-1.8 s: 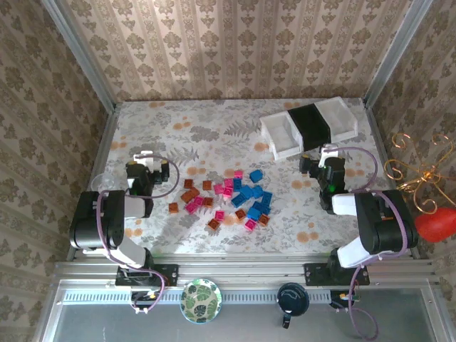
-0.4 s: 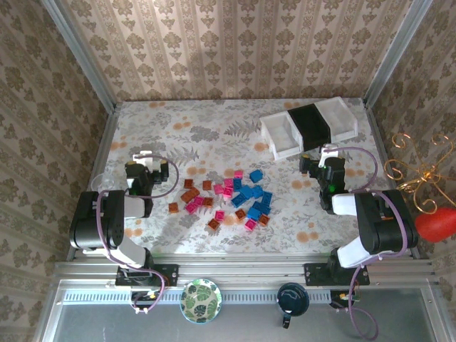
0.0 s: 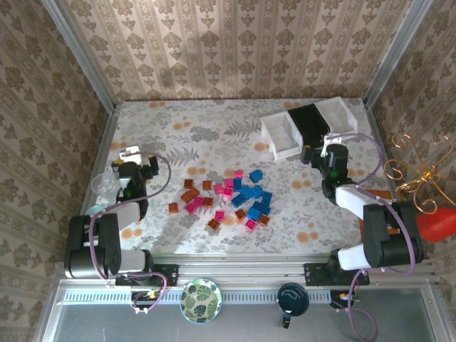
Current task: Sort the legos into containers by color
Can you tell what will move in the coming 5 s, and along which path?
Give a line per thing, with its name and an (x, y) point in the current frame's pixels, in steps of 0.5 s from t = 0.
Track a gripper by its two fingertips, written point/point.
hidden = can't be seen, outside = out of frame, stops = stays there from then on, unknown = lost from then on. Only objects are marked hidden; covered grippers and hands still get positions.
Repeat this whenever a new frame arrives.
white and black three-bin tray: (309, 128) (309, 128) (309, 128) (305, 129) (282, 134) (255, 138) (247, 140) (239, 143) (234, 145) stops
robot's left gripper: (123, 160)/(149, 155) (94, 168)/(107, 147) (119, 159)/(125, 142) (154, 151)/(166, 144) (167, 163)/(181, 157) (165, 167)/(179, 162) (163, 170)/(178, 165) (162, 172)/(178, 168) (161, 172)/(179, 168) (176, 175)/(192, 172) (180, 185)/(197, 181)
robot's right gripper: (309, 148)/(334, 149) (321, 125)/(344, 140) (294, 124)/(315, 130) (291, 132)/(303, 135) (266, 133)/(271, 134) (232, 144)/(237, 145) (219, 144)/(224, 145) (216, 149)/(221, 149) (209, 143)/(225, 143) (230, 159)/(251, 156) (250, 181)/(265, 177)

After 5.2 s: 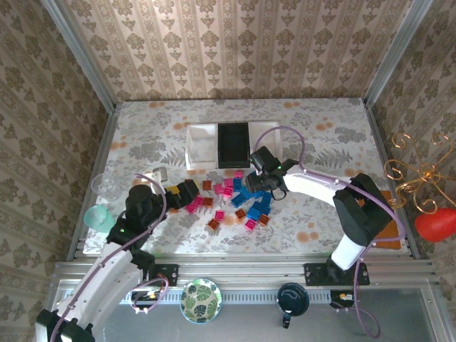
square blue lego: (257, 191) (257, 191) hidden hidden hidden hidden hidden hidden hidden (266, 143) (266, 143)
robot's left gripper: (181, 186)/(197, 182) (181, 186)/(197, 182) (182, 186)/(198, 182) (183, 186)/(199, 182) (183, 186)/(199, 182) (184, 186)/(200, 182) (183, 186)/(199, 181) (173, 190)/(190, 183) (173, 197)/(191, 190) (170, 206)/(185, 201) (166, 208)/(178, 203)
robot's right gripper: (252, 185)/(266, 181) (251, 187)/(264, 183) (250, 188)/(265, 184) (252, 190)/(266, 185) (255, 188)/(272, 183) (259, 188)/(269, 186) (259, 165)/(266, 163) (261, 139)/(269, 139) (257, 136)/(271, 137) (255, 172)/(270, 170) (255, 168)/(270, 167)

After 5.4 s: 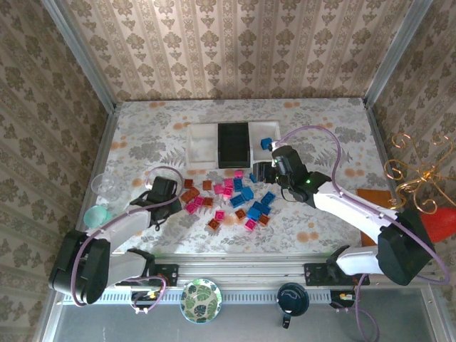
long blue lego: (268, 199) (268, 199) (268, 199) (268, 199) (268, 199) (268, 199) (269, 201) (270, 203) (268, 185) (265, 166) (264, 155)
robot's left gripper: (168, 206)/(175, 203) (175, 181)/(181, 178) (194, 139)/(200, 137) (193, 136)/(208, 131) (192, 176)/(214, 173) (182, 198)/(203, 193) (183, 197)/(203, 192) (183, 197)/(203, 192) (182, 198)/(202, 193) (177, 199)/(198, 193) (181, 201)/(200, 197)
robot's right gripper: (257, 167)/(272, 166) (259, 168)/(274, 167) (263, 174)/(278, 174) (263, 179)/(278, 178) (264, 187)/(279, 187) (266, 193)/(281, 197) (266, 193)/(281, 198) (273, 194)/(279, 196) (272, 153)/(279, 154) (263, 132)/(276, 133) (261, 143)/(277, 145)

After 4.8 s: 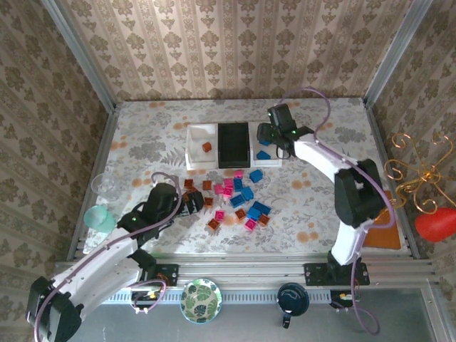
robot's left gripper: (178, 201)/(199, 196) (180, 204)/(198, 200) (183, 209)/(198, 207) (181, 211)/(196, 209) (182, 210)/(196, 209) (182, 202)/(195, 201) (188, 199)/(197, 199) (221, 145)/(229, 145) (229, 132)/(243, 132) (218, 148)/(241, 148) (194, 182)/(216, 181)
robot's right gripper: (262, 132)/(278, 133) (264, 166)/(279, 167) (267, 164)/(282, 166) (269, 160)/(285, 163) (270, 160)/(285, 162) (270, 160)/(285, 162) (270, 160)/(285, 162) (271, 164)/(286, 166) (270, 175)/(286, 177) (249, 190)/(264, 189) (241, 194)/(254, 191)

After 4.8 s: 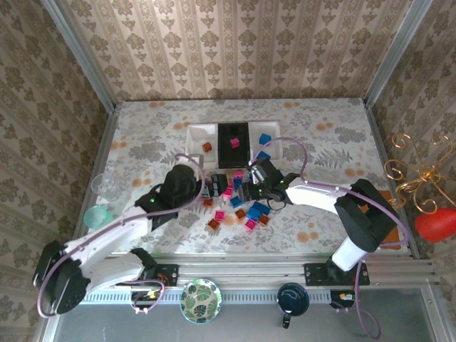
robot's left gripper: (202, 176)/(225, 177) (190, 189)/(212, 187) (190, 190)/(212, 188) (190, 191)/(212, 189) (191, 192)/(213, 190) (191, 193)/(213, 190) (191, 192)/(213, 190) (189, 191)/(211, 189) (181, 196)/(203, 193) (181, 200)/(197, 197) (198, 212)/(217, 214)
robot's right gripper: (242, 193)/(256, 189) (242, 194)/(252, 191) (247, 192)/(254, 190) (246, 195)/(259, 192) (251, 192)/(263, 189) (253, 185)/(269, 183) (258, 190)/(265, 188) (261, 145)/(269, 145) (260, 136)/(273, 137) (254, 148)/(269, 148) (258, 162)/(273, 162)

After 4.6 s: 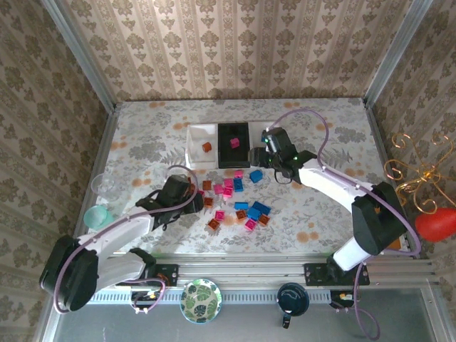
square brown lego: (213, 224) hidden hidden hidden hidden hidden (197, 154) stops
robot's left gripper: (182, 203)/(199, 200) (201, 213)/(221, 216) (206, 217)/(219, 222) (206, 219)/(218, 223) (208, 196)/(217, 198) (203, 145)/(212, 145) (196, 138)/(216, 136) (181, 169)/(205, 167) (176, 183)/(198, 179) (176, 187)/(197, 183) (175, 194)/(197, 190)
robot's right gripper: (255, 154)/(270, 154) (259, 162)/(274, 163) (261, 161)/(276, 162) (262, 161)/(277, 162) (262, 161)/(277, 162) (266, 165)/(281, 166) (248, 186)/(262, 184) (215, 209)/(228, 203) (217, 210)/(228, 205) (221, 204)/(226, 201) (228, 151)/(233, 151)

